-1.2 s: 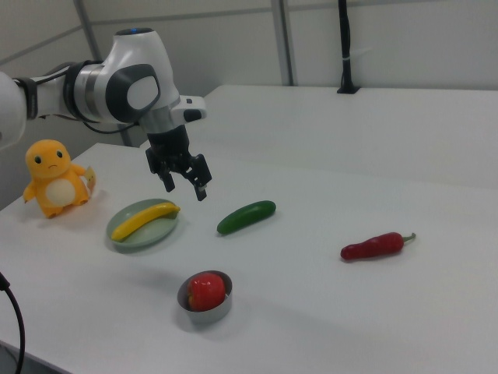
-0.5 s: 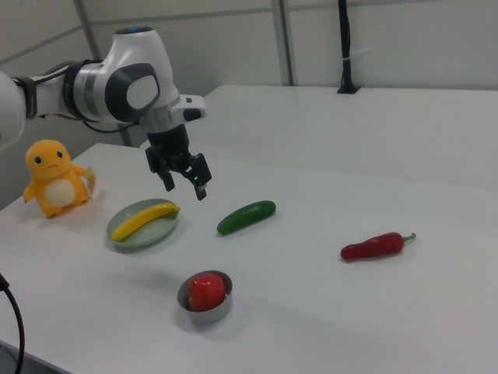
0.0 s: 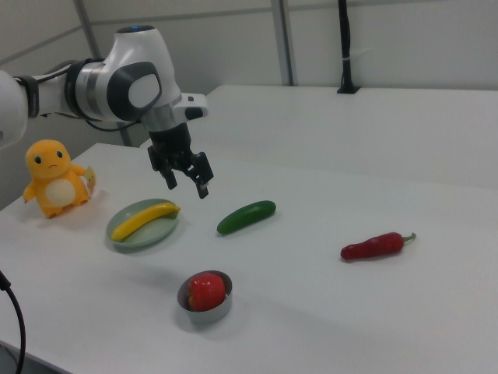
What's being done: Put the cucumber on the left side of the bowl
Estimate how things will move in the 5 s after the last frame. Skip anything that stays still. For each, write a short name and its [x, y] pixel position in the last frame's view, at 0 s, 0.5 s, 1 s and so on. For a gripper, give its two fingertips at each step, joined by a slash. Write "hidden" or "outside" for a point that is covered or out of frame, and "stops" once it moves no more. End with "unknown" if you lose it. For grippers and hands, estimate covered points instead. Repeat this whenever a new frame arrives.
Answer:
green cucumber: [247, 217] [247, 217] [247, 217] [247, 217] [247, 216] [247, 216] [236, 204] [223, 197] [201, 214] [191, 237] [184, 262]
gripper: [205, 196]/[176, 188] [217, 193]/[192, 181] [231, 201]/[217, 183] [242, 212]/[234, 192] [245, 224]/[237, 205] [246, 225]/[241, 215] [243, 206]/[238, 197] [227, 203]/[219, 196] [206, 218]/[196, 211] [186, 244]/[173, 241] [179, 268]/[163, 267]

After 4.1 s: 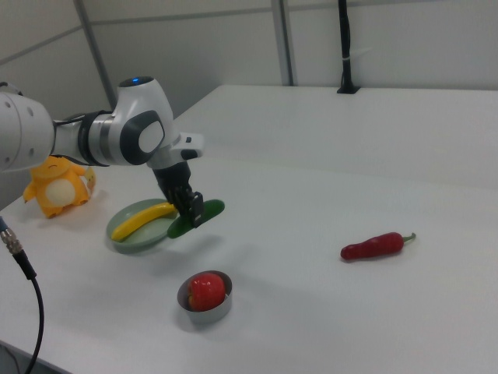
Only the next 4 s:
green cucumber: [196, 218] [189, 243] [183, 268] [177, 288] stops
gripper: [199, 225]/[189, 219] [184, 250]/[170, 247] [179, 270]/[162, 268] [188, 266]/[154, 263] [195, 237]/[165, 232] [218, 199]/[193, 188] [225, 192]/[200, 179] [220, 200]/[192, 191] [215, 199]/[187, 189]

